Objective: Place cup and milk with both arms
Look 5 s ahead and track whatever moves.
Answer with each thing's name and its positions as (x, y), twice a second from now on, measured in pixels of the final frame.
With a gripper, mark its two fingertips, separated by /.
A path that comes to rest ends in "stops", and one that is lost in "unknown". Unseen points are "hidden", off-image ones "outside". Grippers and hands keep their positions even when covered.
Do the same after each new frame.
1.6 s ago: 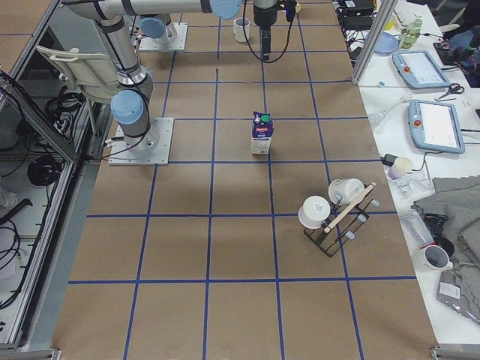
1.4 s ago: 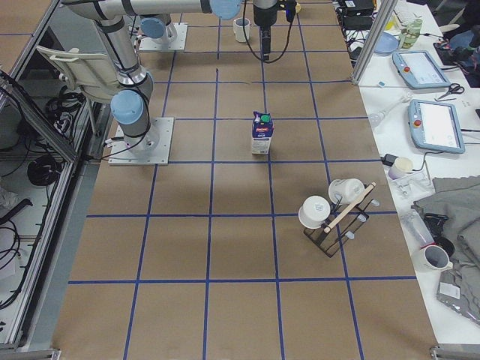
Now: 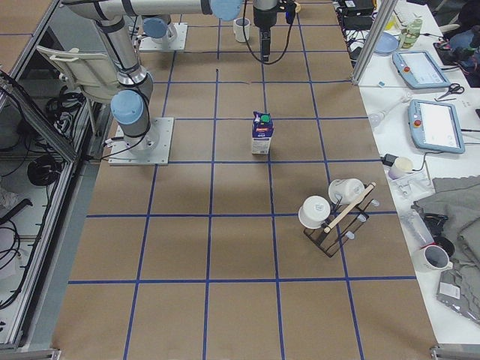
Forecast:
right gripper: (265, 61)/(265, 56) (265, 61)/(265, 56) (265, 61)/(265, 56) (265, 61)/(265, 56) (265, 61)/(265, 56) (265, 61)/(265, 56) (265, 61)/(265, 56) (265, 61)/(265, 56) (265, 61)/(265, 56) (265, 64)/(265, 58) (266, 80)/(266, 73)

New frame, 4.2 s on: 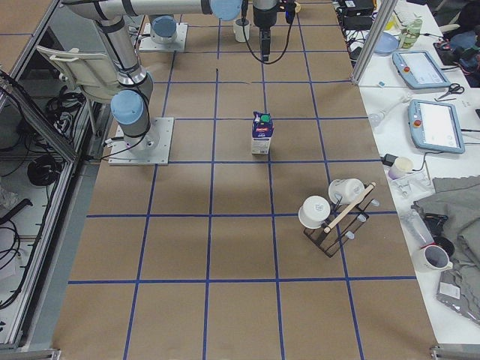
blue and white milk carton: (262, 133) (262, 133) (262, 133) (262, 133) (262, 133) (262, 133) (264, 133) (266, 131) (262, 110) (258, 91) (246, 85)
white mug: (241, 30) (241, 30) hidden hidden hidden hidden hidden hidden hidden (233, 74) (233, 74)
left gripper: (244, 22)/(244, 18) (244, 25)/(244, 22) (248, 25)/(248, 22) (252, 31)/(252, 29) (253, 40)/(253, 38) (248, 51)/(248, 49) (240, 59)/(240, 57) (233, 66)/(233, 64) outside outside outside
right gripper: (265, 61)/(265, 56) (266, 67)/(266, 61) (267, 87)/(267, 80) (270, 104)/(268, 98) (272, 118)/(269, 112) (266, 127)/(264, 119) (267, 125)/(265, 118) (268, 120)/(267, 114) (264, 98)/(263, 93) (259, 78)/(259, 72) (247, 72)/(247, 67)

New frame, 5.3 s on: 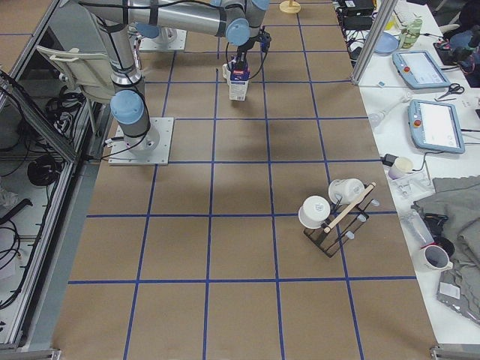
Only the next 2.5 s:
right gripper: (239, 68)/(239, 63) (241, 67)/(241, 61) (243, 65)/(243, 59) (246, 63)/(246, 57) (256, 58)/(256, 52) (266, 53)/(266, 47)

